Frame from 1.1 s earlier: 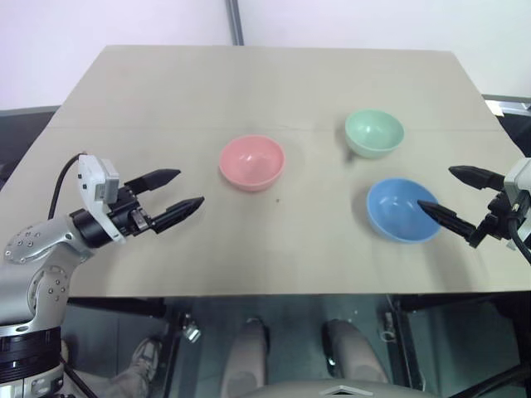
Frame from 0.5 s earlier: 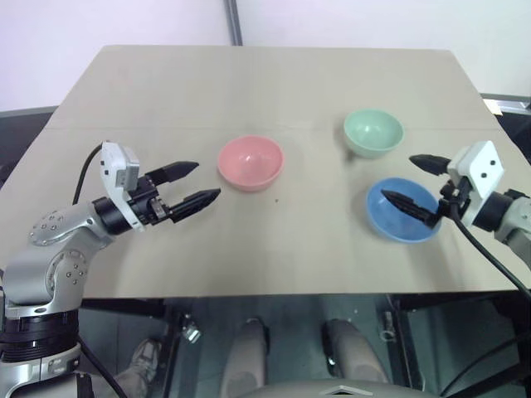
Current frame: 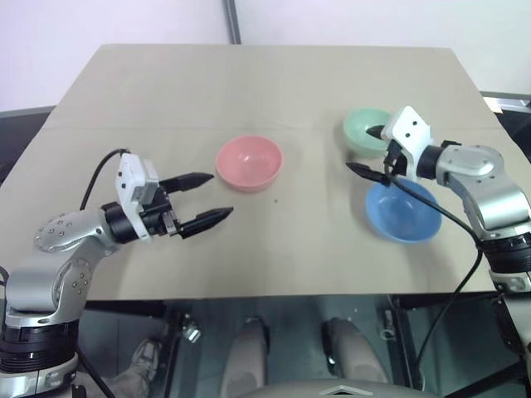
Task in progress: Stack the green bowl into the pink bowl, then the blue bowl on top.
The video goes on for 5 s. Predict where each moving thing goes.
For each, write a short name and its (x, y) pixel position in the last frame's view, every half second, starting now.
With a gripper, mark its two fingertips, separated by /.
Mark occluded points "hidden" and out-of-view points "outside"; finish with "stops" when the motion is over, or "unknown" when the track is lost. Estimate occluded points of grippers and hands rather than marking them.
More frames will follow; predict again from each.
pink bowl: (251, 163) (251, 163) (254, 167) (261, 186) (258, 197) stops
green bowl: (374, 133) (374, 133) (374, 133) (374, 133) (374, 133) (353, 123) (331, 113) (284, 157) (266, 190) stops
left gripper: (214, 176)/(234, 208) (233, 170)/(248, 195) (259, 177)/(264, 196) (261, 192)/(262, 215) (256, 164)/(259, 201) (243, 170)/(255, 202) (231, 176)/(251, 203) (222, 177)/(244, 201) (229, 173)/(251, 198) (247, 169)/(266, 196) (249, 179)/(259, 213)
right gripper: (366, 131)/(345, 163) (365, 146)/(345, 186) (375, 160)/(353, 204) (384, 155)/(357, 196) (384, 137)/(359, 173) (357, 135)/(337, 162) (330, 134)/(316, 150) (279, 170)/(273, 190) (298, 157)/(292, 190) (350, 155)/(335, 188) (372, 182)/(355, 209)

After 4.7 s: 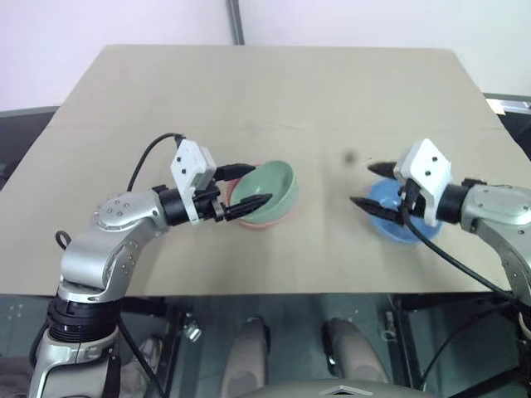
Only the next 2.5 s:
green bowl: (264, 193) (263, 193) (261, 193) (257, 193) (253, 194) (250, 194)
blue bowl: (403, 211) (403, 211) (403, 211) (358, 193) (300, 176) (258, 171)
left gripper: (256, 167)/(273, 195) (245, 186)/(249, 225) (233, 205)/(226, 255) (223, 205)/(222, 251) (206, 204)/(214, 245) (196, 202)/(209, 241)
right gripper: (367, 167)/(349, 197) (375, 192)/(358, 217) (383, 217)/(368, 237) (340, 210)/(331, 222) (290, 198)/(282, 211) (255, 195)/(247, 210)

